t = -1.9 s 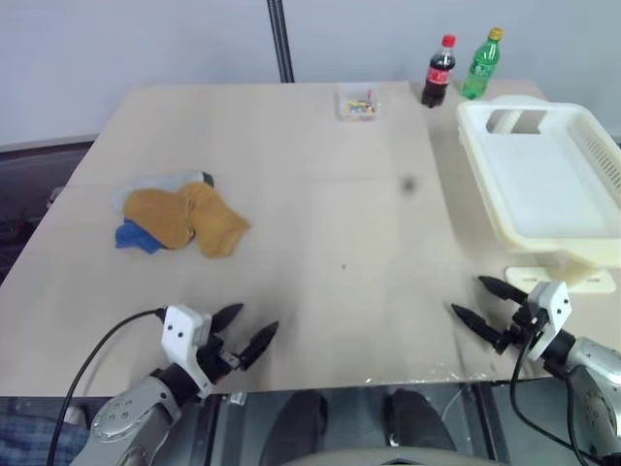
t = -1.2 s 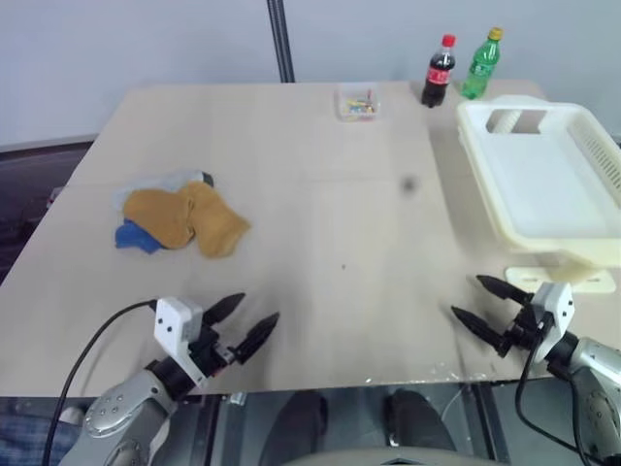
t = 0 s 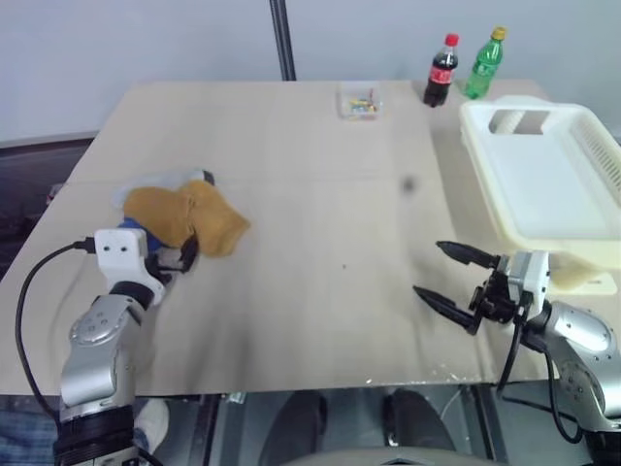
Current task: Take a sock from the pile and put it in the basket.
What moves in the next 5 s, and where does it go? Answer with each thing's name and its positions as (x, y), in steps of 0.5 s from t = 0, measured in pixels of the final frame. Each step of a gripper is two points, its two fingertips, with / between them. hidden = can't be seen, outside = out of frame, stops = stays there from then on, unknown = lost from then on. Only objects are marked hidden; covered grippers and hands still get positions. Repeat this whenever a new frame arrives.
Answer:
mustard yellow sock: (160, 214) (157, 214) (204, 232) (281, 255) (340, 260) (367, 264) stops
mustard yellow sock: (213, 217) (212, 217) (232, 216) (248, 216) stops
left gripper: (139, 230)/(196, 232) (163, 231)/(185, 231) (235, 244)/(242, 244) (319, 258)/(324, 261) (383, 265)/(387, 268) (413, 266)/(415, 270) (415, 273)/(418, 277) (334, 290)/(338, 296) (258, 275)/(263, 281) (245, 241)/(252, 247) (263, 228)/(283, 241)
right gripper: (412, 285)/(435, 243) (412, 288)/(436, 247) (412, 289)/(437, 247) (412, 284)/(438, 244) (412, 275)/(439, 236) (412, 270)/(440, 231) (410, 268)/(439, 229) (403, 268)/(431, 230) (392, 270)/(418, 231) (391, 268)/(417, 229) (397, 266)/(425, 229)

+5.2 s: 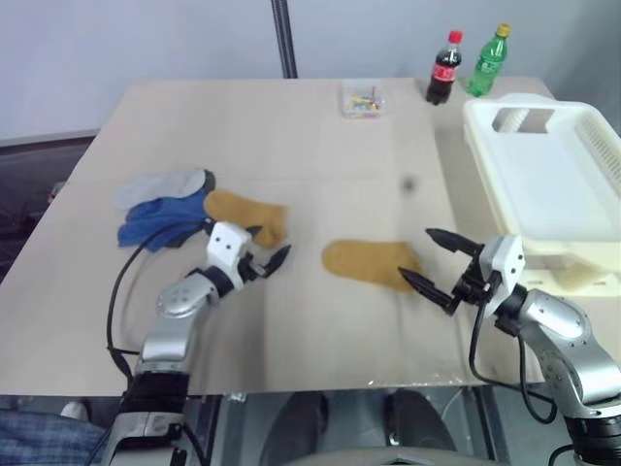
mustard yellow sock: (248, 217) (251, 213) (291, 207) (342, 199) (342, 199) (344, 198) (342, 196) (343, 197) (356, 216) (366, 236) (369, 250)
left gripper: (262, 226)/(291, 245) (278, 224)/(286, 228) (319, 213)/(327, 215) (369, 195)/(382, 199) (330, 186)/(353, 191) (285, 182)/(306, 186) (295, 188)/(315, 194) (303, 197)/(313, 200) (312, 220)/(316, 223) (316, 238)/(319, 240) (317, 248)/(321, 250)
right gripper: (397, 267)/(425, 230) (397, 268)/(425, 230) (397, 261)/(425, 224) (388, 235)/(418, 202) (374, 214)/(406, 193) (364, 215)/(390, 200) (374, 213)/(385, 206) (376, 211)/(381, 208) (399, 222)/(402, 219) (415, 242)/(417, 239) (416, 263)/(419, 260)

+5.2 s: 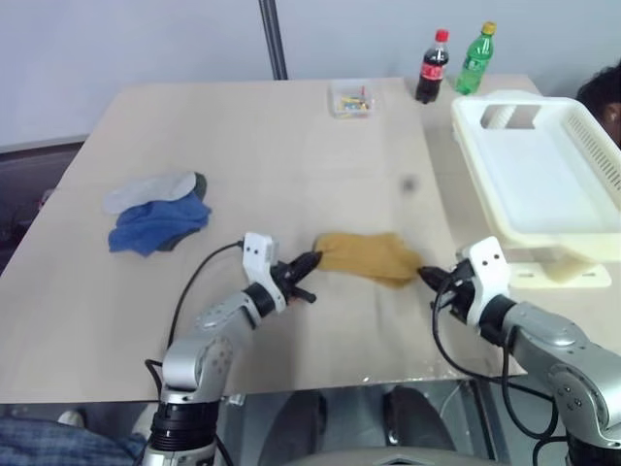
mustard yellow sock: (370, 255) (367, 258) (368, 259) (369, 259) (370, 260) (373, 262) (385, 272) (390, 279) (388, 274) (383, 267) (378, 261)
left gripper: (318, 251)/(322, 253) (320, 250)/(325, 252) (322, 249)/(330, 252) (318, 246)/(334, 252) (315, 244)/(338, 253) (361, 254)/(373, 257) (392, 265)/(397, 266) (395, 269)/(400, 271) (343, 267)/(347, 269) (349, 261)/(363, 271) (356, 256)/(379, 272)
right gripper: (417, 271)/(420, 268) (390, 264)/(407, 252) (382, 266)/(404, 252) (382, 268)/(404, 252) (383, 269)/(404, 252) (379, 273)/(400, 254) (379, 272)/(399, 252) (377, 271)/(398, 251) stops

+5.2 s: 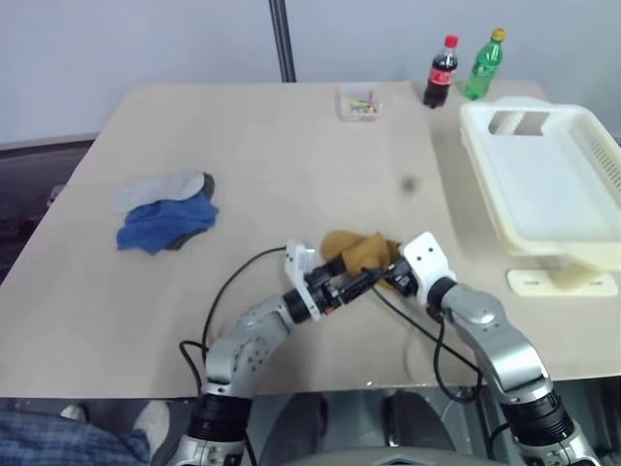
left gripper: (359, 253)/(385, 273) (359, 257)/(386, 280) (361, 261)/(387, 289) (372, 262)/(400, 293) (383, 263)/(413, 297) (369, 230)/(403, 259) (351, 204)/(386, 230) (311, 223)/(345, 241) (321, 240)/(353, 258) (334, 251)/(362, 272) (338, 243)/(354, 257)

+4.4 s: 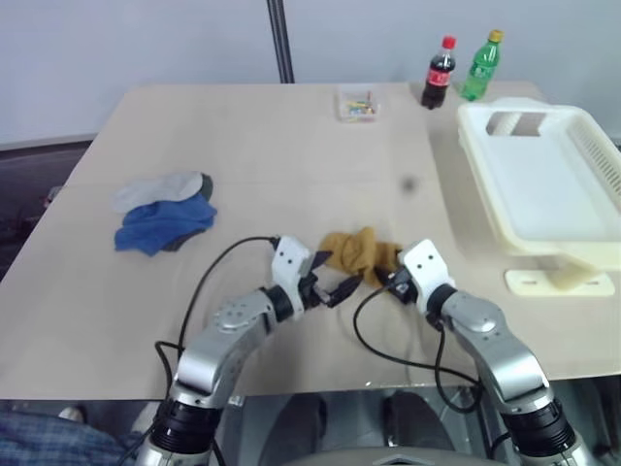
mustard yellow sock: (365, 259) (368, 258) (370, 258) (368, 257) (364, 257) (364, 257) (364, 257) (363, 257) (363, 256) (372, 253) (376, 252)
left gripper: (333, 252)/(364, 275) (337, 245)/(356, 260) (341, 237)/(348, 245) (334, 242)/(335, 246) (321, 245)/(329, 253) (307, 241)/(331, 259) (319, 242)/(340, 256) (337, 246)/(350, 251) (352, 244)/(358, 242) (350, 225)/(356, 223) (357, 230)/(363, 228)

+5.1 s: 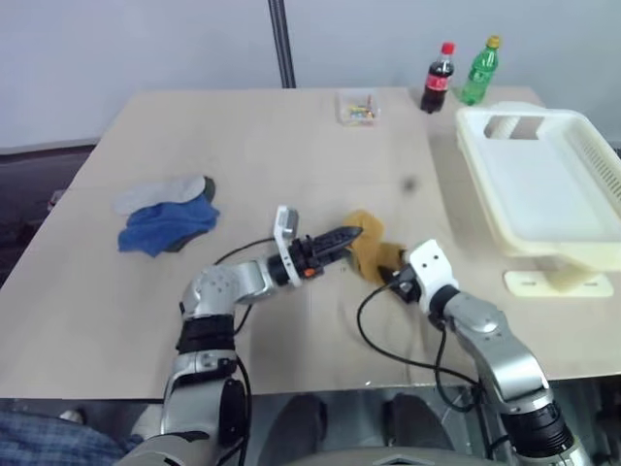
mustard yellow sock: (376, 251) (375, 249) (372, 252) (386, 264) (387, 265) (387, 265) (385, 263) (384, 261) (383, 256) (387, 256) (403, 222)
mustard yellow sock: (375, 248) (373, 246) (371, 249) (386, 261) (387, 262) (387, 262) (385, 261) (384, 259) (383, 254) (387, 254) (402, 220)
left gripper: (358, 231)/(364, 229) (356, 232)/(361, 230) (361, 235)/(366, 233) (380, 251)/(385, 250) (389, 260)/(394, 259) (382, 256)/(389, 260) (351, 229)/(366, 257) (329, 225)/(344, 265) (317, 229)/(330, 276) (316, 231)/(329, 277) (316, 225)/(330, 271)
right gripper: (378, 267)/(401, 250) (373, 262)/(394, 242) (361, 264)/(383, 244) (400, 270)/(415, 245) (393, 244)/(414, 228) (385, 253)/(407, 234) (381, 277)/(411, 255) (381, 278)/(409, 259) (384, 272)/(408, 260) (391, 269)/(410, 261) (404, 236)/(425, 229)

